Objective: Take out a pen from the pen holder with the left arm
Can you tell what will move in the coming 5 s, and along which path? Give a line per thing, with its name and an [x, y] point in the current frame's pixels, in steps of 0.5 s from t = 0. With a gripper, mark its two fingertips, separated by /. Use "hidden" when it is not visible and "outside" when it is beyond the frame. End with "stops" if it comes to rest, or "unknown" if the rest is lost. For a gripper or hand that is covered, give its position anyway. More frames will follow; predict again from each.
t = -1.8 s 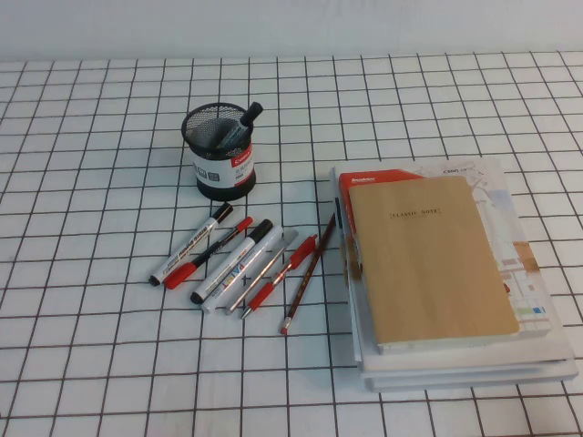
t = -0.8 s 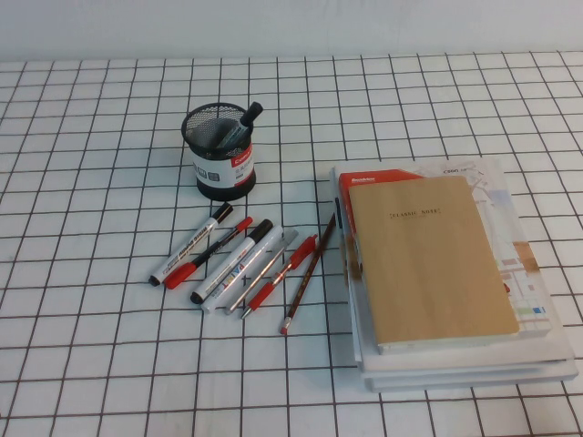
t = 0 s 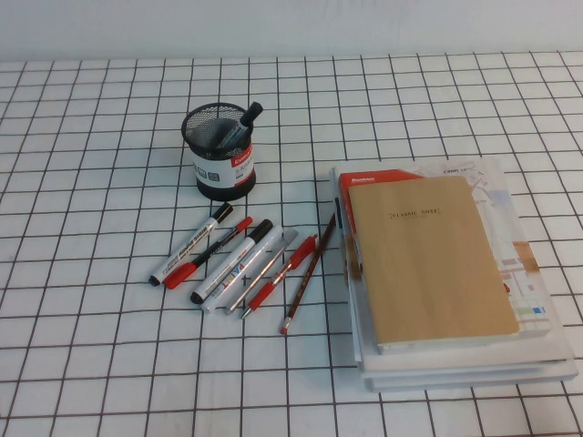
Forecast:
black robot gripper: outside outside outside outside [44, 171]/[69, 178] [125, 132]/[154, 143] [159, 125]/[188, 145] [195, 119]/[224, 141] [226, 113]/[253, 134] [240, 108]/[265, 128] [246, 107]/[270, 127]

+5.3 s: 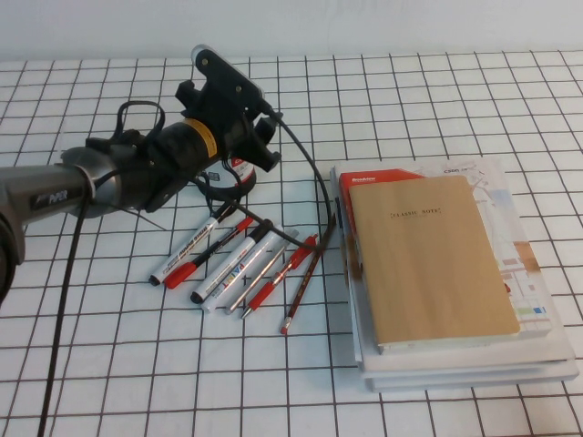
white marker with black cap: hidden hidden hidden [223, 111] [138, 107] [102, 155] [121, 197] [139, 239] [147, 252] stops
black robot gripper: [249, 109]/[272, 129] [249, 110]/[271, 128] [251, 110]/[263, 120] [237, 78]/[249, 88] [144, 61]/[158, 67] [108, 106]/[122, 110] [135, 151]/[148, 157] [161, 197]/[173, 205] [168, 209]/[185, 221] [148, 197]/[187, 216] [87, 188]/[123, 200]

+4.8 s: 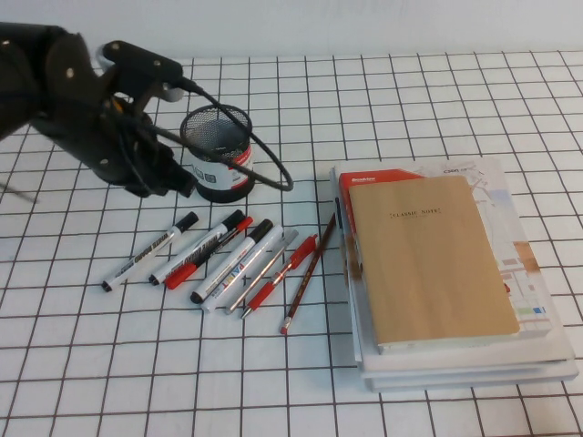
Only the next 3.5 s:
black robot gripper: [128, 184]/[164, 194] [47, 193]/[82, 206] outside outside outside outside outside outside

